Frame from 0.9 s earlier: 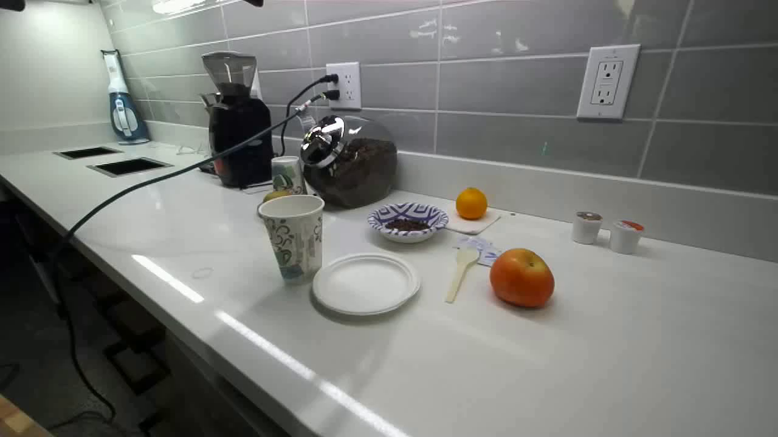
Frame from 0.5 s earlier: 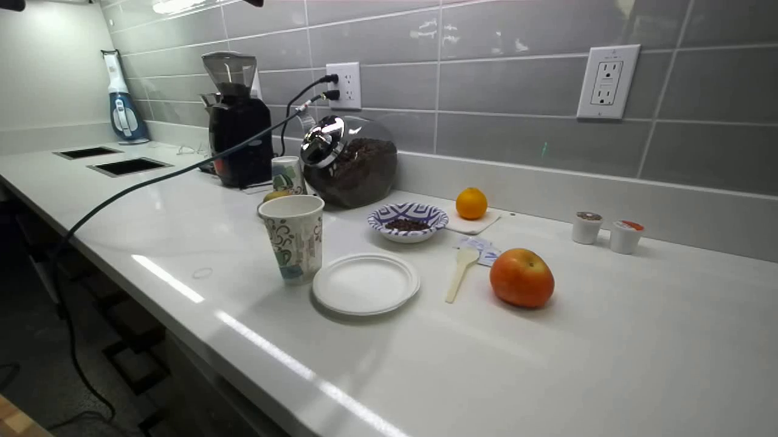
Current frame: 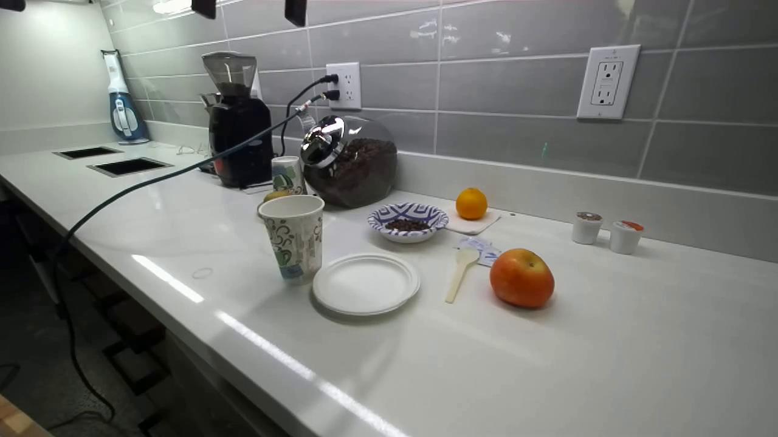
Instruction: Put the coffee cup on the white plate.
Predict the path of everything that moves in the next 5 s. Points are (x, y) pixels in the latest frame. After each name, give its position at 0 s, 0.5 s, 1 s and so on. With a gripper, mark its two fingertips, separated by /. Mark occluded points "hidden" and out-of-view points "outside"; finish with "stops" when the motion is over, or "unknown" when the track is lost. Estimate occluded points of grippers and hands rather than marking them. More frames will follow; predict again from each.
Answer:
patterned paper coffee cup: (294, 237) (294, 237) (294, 237) (294, 237) (294, 237) (294, 237) (297, 236) (291, 230) (291, 195) (317, 169) (342, 184)
gripper: (293, 19)/(210, 15) (357, 115)/(275, 109) (357, 110)/(275, 105) (363, 133)/(287, 130) (364, 176)/(298, 175) (360, 206)/(317, 206) (337, 216)/(322, 214) (317, 212)/(314, 211) (312, 175)/(309, 175) (349, 141)/(346, 141) (380, 160)/(377, 160)

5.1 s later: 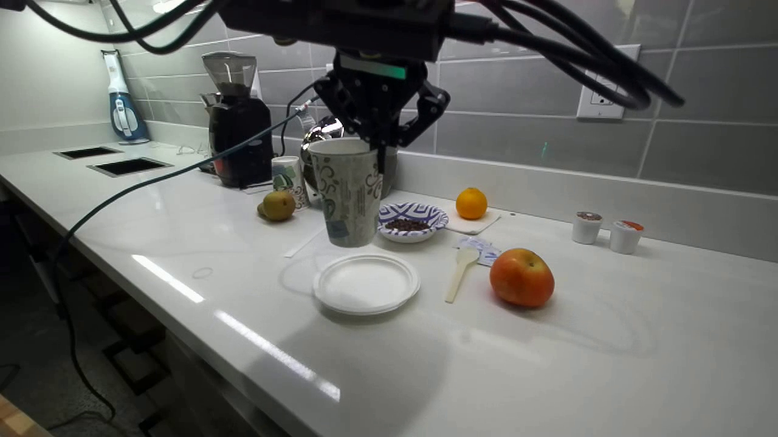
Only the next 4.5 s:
patterned paper coffee cup: (348, 191) (355, 212) (361, 232) (365, 246) (362, 243) (362, 245) (366, 250) stops
gripper: (384, 170)/(381, 169) (402, 208)/(399, 207) (401, 227)/(398, 227) (393, 224)/(391, 224) (391, 222)/(388, 222) (390, 225)/(388, 224) (400, 228)/(375, 223) (383, 197)/(325, 191) (317, 114)/(258, 129) unknown

